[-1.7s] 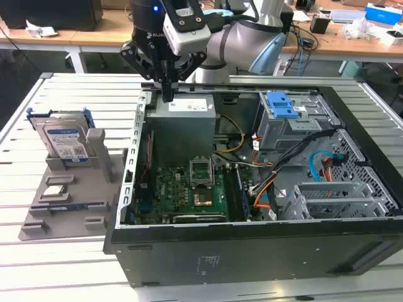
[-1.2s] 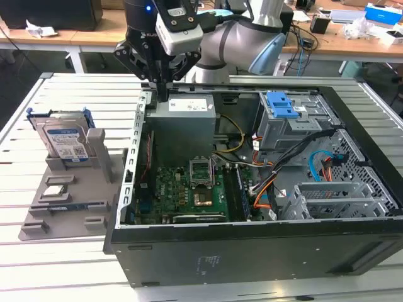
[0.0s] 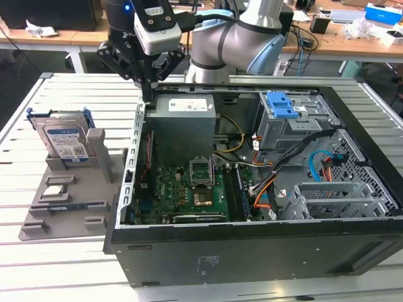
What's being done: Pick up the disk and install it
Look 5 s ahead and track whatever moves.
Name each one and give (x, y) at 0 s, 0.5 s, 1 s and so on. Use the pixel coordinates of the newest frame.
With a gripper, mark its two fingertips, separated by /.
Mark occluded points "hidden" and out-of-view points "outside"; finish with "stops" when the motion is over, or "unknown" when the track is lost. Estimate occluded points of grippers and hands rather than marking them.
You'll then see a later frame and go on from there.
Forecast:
black robot gripper: (146, 101)/(150, 101) (143, 101)/(147, 101) (140, 101)/(144, 101) (136, 101)/(140, 101) (133, 101)/(137, 101) (130, 101)/(134, 101) (126, 101)/(130, 101) (123, 101)/(127, 101) (119, 101)/(124, 101) (116, 101)/(120, 101) (113, 101)/(117, 101)

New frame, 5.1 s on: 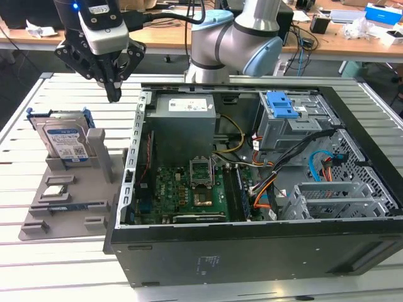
black robot gripper: (112, 101)/(117, 101) (109, 101)/(113, 101) (105, 101)/(110, 101) (101, 101)/(106, 101) (98, 101)/(102, 101) (95, 101)/(99, 101) (92, 101)/(96, 101) (89, 101)/(93, 101) (85, 101)/(90, 101) (82, 101)/(86, 101) (79, 101)/(83, 101)

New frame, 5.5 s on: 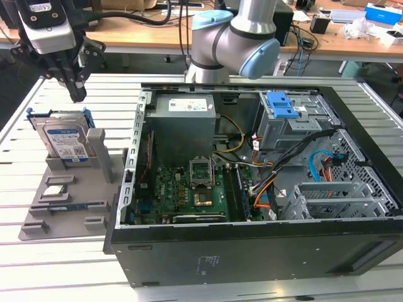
black robot gripper: (76, 101)/(81, 101) (73, 101)/(77, 101) (68, 101)/(73, 101) (62, 101)/(66, 101) (55, 101)/(59, 101) (49, 101)/(54, 101) (43, 101)/(48, 101) (38, 101)/(42, 101) (34, 101)/(39, 101) (29, 101)/(33, 101) (25, 101)/(29, 101)

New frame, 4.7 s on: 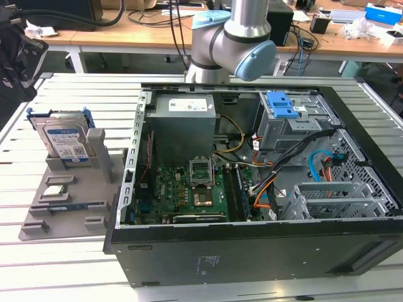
black robot gripper: (26, 101)/(31, 101) (23, 101)/(28, 101) (20, 101)/(25, 101) stops

